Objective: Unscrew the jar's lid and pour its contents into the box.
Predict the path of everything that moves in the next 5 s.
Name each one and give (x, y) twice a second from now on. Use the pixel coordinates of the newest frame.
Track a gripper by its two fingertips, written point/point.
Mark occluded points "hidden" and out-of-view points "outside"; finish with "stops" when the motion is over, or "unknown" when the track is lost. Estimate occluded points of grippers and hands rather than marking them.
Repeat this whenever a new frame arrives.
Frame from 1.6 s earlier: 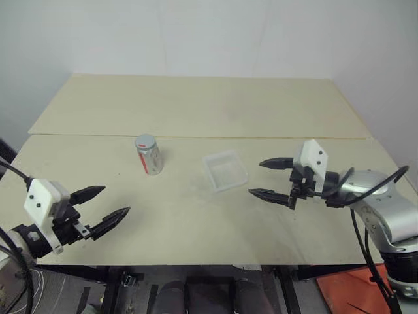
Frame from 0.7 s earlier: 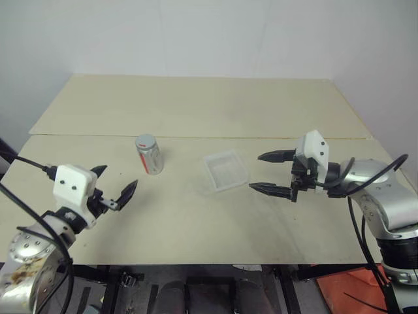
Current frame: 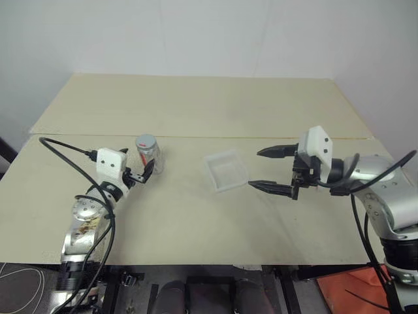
silver jar: (150, 156) (155, 153) (161, 150) (176, 136) (193, 142) (195, 142) (191, 152) (181, 154) (181, 152) (186, 151) (187, 150)
gray lid with red arrow: (145, 142) (151, 137) (158, 132) (174, 117) (192, 120) (195, 120) (190, 130) (180, 133) (180, 131) (185, 131) (187, 130)
left gripper: (129, 148)/(154, 159) (140, 142)/(164, 151) (152, 135)/(173, 144) (176, 122)/(193, 132) (201, 129)/(210, 143) (205, 130)/(212, 144) (203, 139)/(207, 158) (196, 140)/(198, 160) (196, 138)/(198, 156) (199, 138)/(203, 156) (201, 137)/(204, 154)
right gripper: (257, 154)/(248, 183) (254, 145)/(244, 176) (251, 136)/(240, 170) (228, 118)/(216, 151) (196, 105)/(179, 131) (185, 109)/(172, 127) (172, 121)/(173, 145) (193, 111)/(193, 142) (193, 102)/(179, 131) (179, 103)/(160, 132) (177, 104)/(159, 134)

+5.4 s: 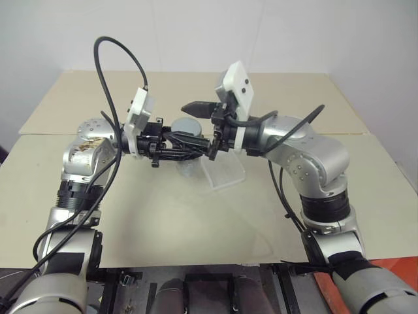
silver jar: (187, 150) (185, 147) (186, 146) (188, 145) (186, 145) (184, 143) (182, 142) stops
gray lid with red arrow: (187, 130) (184, 127) (184, 125) (185, 123) (184, 123) (182, 122) (180, 120) stops
left gripper: (201, 137)/(204, 154) (198, 133)/(201, 151) (198, 132)/(202, 149) (199, 130)/(204, 147) (198, 131)/(203, 148) (197, 131)/(201, 148) (198, 128)/(198, 146) stops
right gripper: (181, 109)/(163, 135) (193, 109)/(177, 137) (197, 100)/(180, 127) (199, 89)/(180, 116) (183, 96)/(167, 123) (180, 103)/(167, 130) (193, 107)/(181, 134) (207, 102)/(193, 128) (174, 93)/(158, 123) (169, 100)/(153, 129) (183, 104)/(168, 131)

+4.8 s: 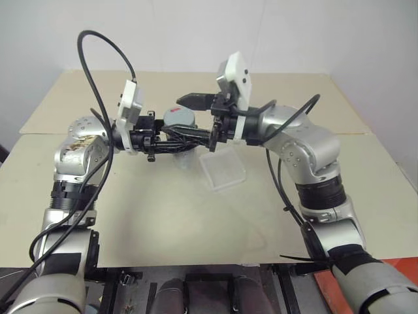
silver jar: (181, 141) (179, 143) (180, 144) (183, 144) (184, 145) (184, 145) (178, 139) (176, 130) (190, 114) (216, 115) (203, 112)
gray lid with red arrow: (179, 118) (177, 121) (178, 122) (180, 123) (181, 122) (193, 104) (233, 100) (255, 148) (270, 176) stops
left gripper: (195, 127)/(198, 145) (194, 128)/(196, 146) (196, 129)/(197, 147) (197, 129)/(199, 147) (198, 129)/(200, 147) (197, 130)/(200, 148) (189, 126)/(194, 142) (177, 119)/(191, 130) (190, 107)/(206, 113) (222, 112)/(233, 116) (203, 106)/(218, 111)
right gripper: (176, 101)/(161, 128) (192, 108)/(179, 135) (197, 108)/(186, 138) (185, 107)/(174, 137) (176, 109)/(164, 133) (185, 91)/(173, 110) (229, 90)/(215, 102) (250, 140)/(237, 147) (261, 160)/(248, 168) (257, 140)/(241, 155) (258, 141)/(242, 156)

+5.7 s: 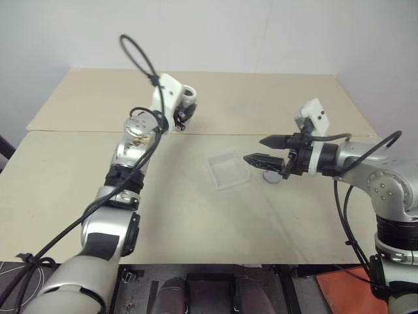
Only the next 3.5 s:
silver jar: (185, 109) (172, 118) (200, 119) (224, 127) (202, 107) (168, 135) (173, 152) (170, 154)
left gripper: (177, 98)/(197, 104) (164, 108)/(182, 114) (203, 111)/(213, 121) (227, 127)/(239, 132) (202, 101)/(216, 95) (161, 122)/(180, 128) (165, 139)/(185, 145) (157, 150)/(177, 164)
right gripper: (259, 141)/(244, 158) (257, 144)/(242, 160) (259, 141)/(243, 158) (262, 139)/(244, 155) (263, 138)/(246, 154) (258, 139)/(242, 155) (252, 143)/(237, 160) (250, 150)/(235, 167)

